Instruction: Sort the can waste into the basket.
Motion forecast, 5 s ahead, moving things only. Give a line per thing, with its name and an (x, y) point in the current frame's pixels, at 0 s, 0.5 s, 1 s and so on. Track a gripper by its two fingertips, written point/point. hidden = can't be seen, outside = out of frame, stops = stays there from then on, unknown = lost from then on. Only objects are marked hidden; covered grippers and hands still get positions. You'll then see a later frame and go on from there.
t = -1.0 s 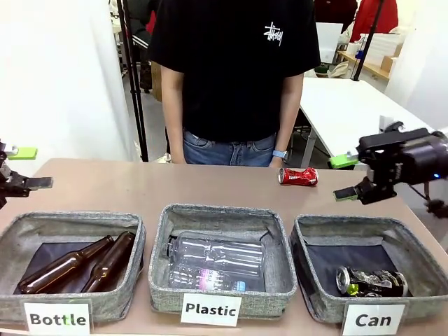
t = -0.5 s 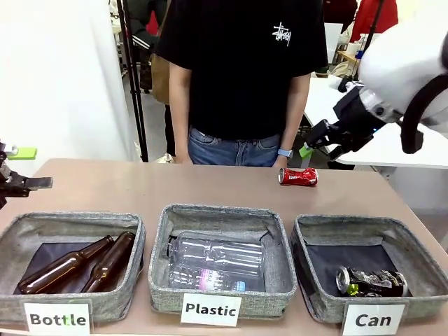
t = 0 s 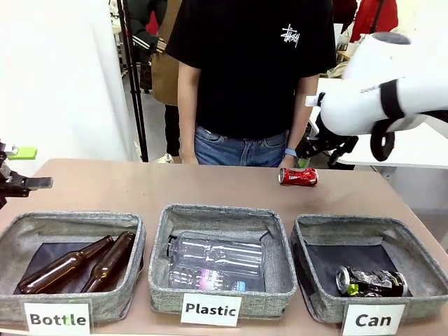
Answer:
robot's right gripper: (330, 163)/(301, 164) (312, 150)/(286, 151) (314, 149)/(288, 150) (313, 150)/(289, 154) (309, 148)/(303, 164) (301, 157)/(312, 175) (300, 158)/(309, 176) (294, 168)/(299, 185) (295, 173)/(299, 191) (296, 179)/(297, 188) (296, 181)/(297, 188)

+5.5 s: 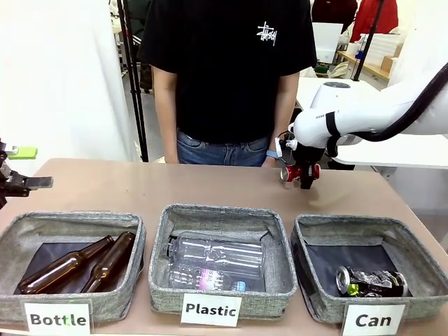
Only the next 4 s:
crushed red can: (300, 172) (327, 170) (365, 195) (388, 215) (390, 226) (384, 249) (380, 263) stops
robot's right gripper: (298, 186)/(298, 186) (320, 180)/(320, 180) (362, 214)/(362, 214) (393, 242)/(394, 243) (385, 225)/(390, 235) (380, 216)/(392, 239) (357, 193)/(359, 211) (360, 174)/(364, 166) (361, 163)/(367, 143)

